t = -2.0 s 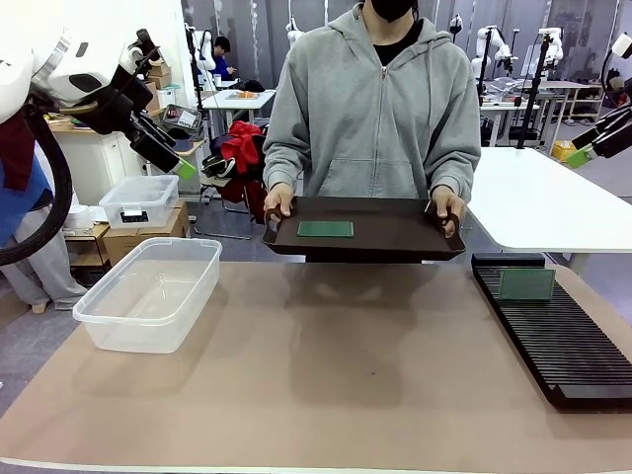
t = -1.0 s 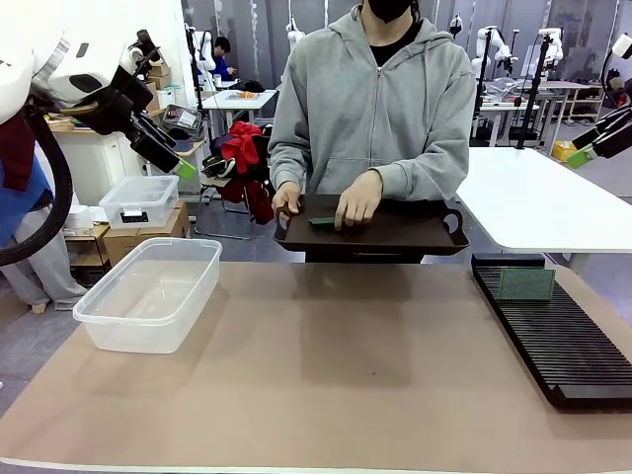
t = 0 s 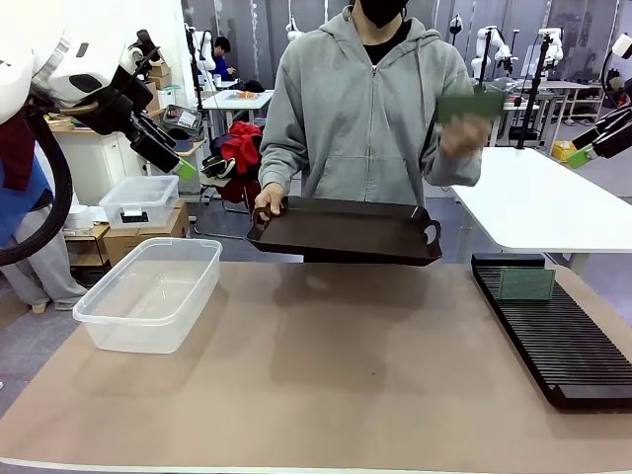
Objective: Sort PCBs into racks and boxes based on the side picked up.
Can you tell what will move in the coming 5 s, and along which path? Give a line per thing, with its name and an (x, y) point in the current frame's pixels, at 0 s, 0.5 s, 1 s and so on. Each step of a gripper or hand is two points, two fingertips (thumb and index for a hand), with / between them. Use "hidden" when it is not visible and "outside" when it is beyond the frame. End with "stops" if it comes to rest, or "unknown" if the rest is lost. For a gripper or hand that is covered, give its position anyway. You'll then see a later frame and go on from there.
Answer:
green circuit board: (470, 107) (468, 154) (478, 172) (482, 176) (482, 177) (482, 180) (485, 182) (488, 182) stops
dark brown tray with handles: (345, 230) (338, 231) (339, 236) (345, 236) (353, 233) (354, 234) (352, 236) (353, 237) (350, 240) stops
hand on the left: (276, 213)/(266, 219) (267, 215)/(257, 221) (265, 222)/(255, 228) (271, 220)/(260, 227) (279, 216)/(268, 222) (281, 214)/(270, 221) (281, 215)/(269, 222) stops
hand on the right: (454, 118)/(472, 115) (458, 151)/(477, 152) (469, 164)/(487, 166) (471, 169)/(489, 170) (471, 170)/(490, 170) (472, 173)/(492, 172) (475, 175)/(493, 174) (478, 174)/(496, 173) stops
robot's right gripper: (574, 147)/(569, 162) (574, 147)/(569, 162) (574, 147)/(569, 162) (574, 147)/(569, 162) (567, 164)/(565, 167) (562, 171)/(554, 152) (541, 183)/(531, 153) (550, 178)/(539, 149) (528, 194)/(521, 158) (515, 196)/(514, 156) (500, 188)/(504, 156)

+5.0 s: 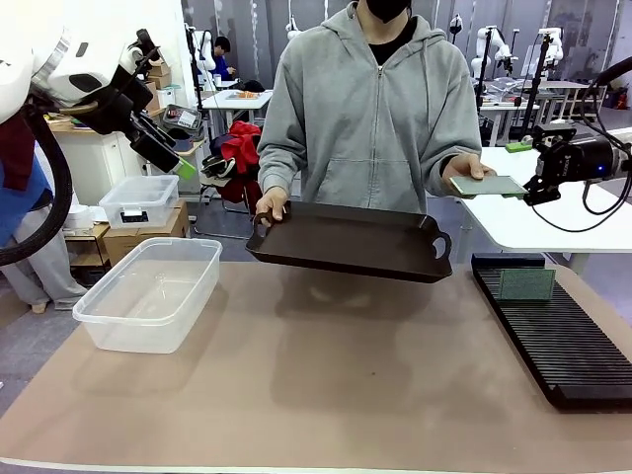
green circuit board: (489, 186) (489, 185) (492, 180) (493, 179) (494, 179) (495, 179) (495, 179) (495, 179) (496, 179) (502, 180) (530, 184)
dark brown tray with handles: (351, 242) (349, 242) (347, 242) (347, 242) (349, 243) (350, 243) (348, 243) (352, 239) (356, 234) (361, 230) (363, 231)
hand on the right: (479, 178)/(497, 176) (479, 177)/(496, 175) (481, 173)/(496, 170) (483, 170)/(498, 166) (484, 170)/(499, 167) (484, 166)/(498, 167) (483, 145)/(490, 169) (467, 163)/(475, 186) (447, 190)/(457, 207) (432, 211)/(444, 223) (434, 212)/(445, 223)
robot's right gripper: (500, 188)/(504, 156) (495, 180)/(496, 171) (495, 180)/(496, 174) (498, 177)/(498, 176) (499, 177)/(499, 176) (499, 177)/(499, 176) (499, 177)/(499, 176) (499, 177)/(499, 176) (499, 177)/(499, 176) (506, 175)/(506, 174) (538, 163)/(538, 162)

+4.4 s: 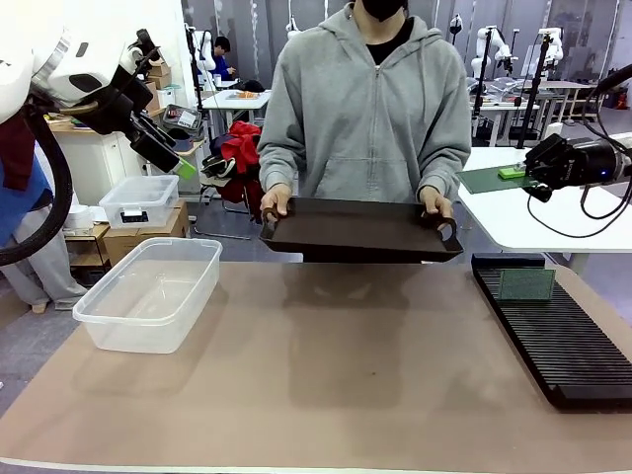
green circuit board: (497, 179) (524, 183) (552, 187) (584, 203) (596, 207) (596, 218) (592, 238) (582, 263) (571, 288) (565, 301) (564, 305)
robot's right gripper: (501, 177)/(502, 176) (532, 162)/(532, 161) (557, 176)/(557, 176) (590, 202)/(591, 202) (604, 209)/(604, 209) (602, 204)/(602, 204) (598, 236)/(598, 237) (591, 265)/(592, 266) (575, 288)/(576, 289) (569, 300)/(570, 300) (568, 303)/(569, 303)

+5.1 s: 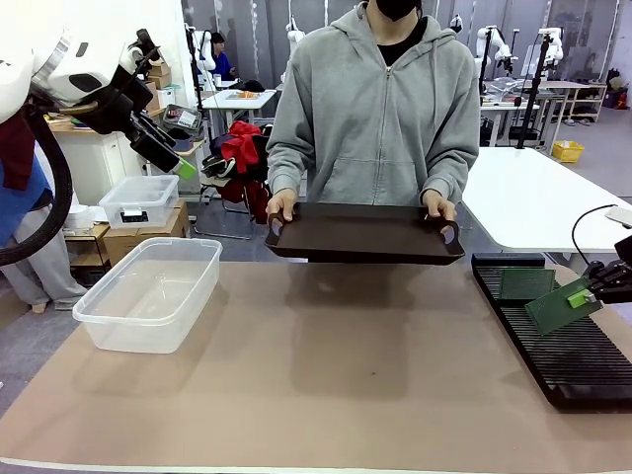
green circuit board: (564, 305) (559, 306) (555, 306) (551, 309) (549, 312) (554, 318) stops
robot's right gripper: (568, 303)/(569, 303) (562, 299)/(563, 299) (558, 304)/(558, 304) (556, 306)/(557, 307) (553, 311)/(554, 312) (556, 315)/(563, 321) (559, 314)/(580, 333) (567, 299)/(594, 324) (576, 288)/(601, 313) (574, 291)/(599, 316) (575, 286)/(600, 311)

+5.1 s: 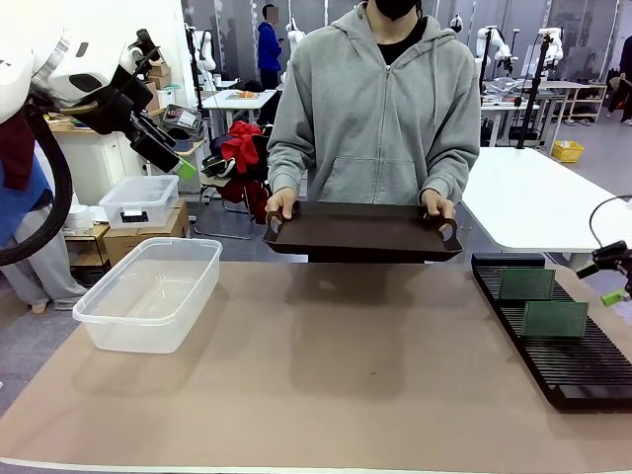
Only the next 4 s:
robot's right gripper: (577, 277)/(602, 302) (587, 223)/(598, 239) (572, 193)/(571, 209) (596, 181)/(591, 195) (592, 188)/(589, 200) (594, 181)/(594, 196) (594, 155)/(596, 172) (592, 148)/(594, 164) (593, 147)/(595, 163)

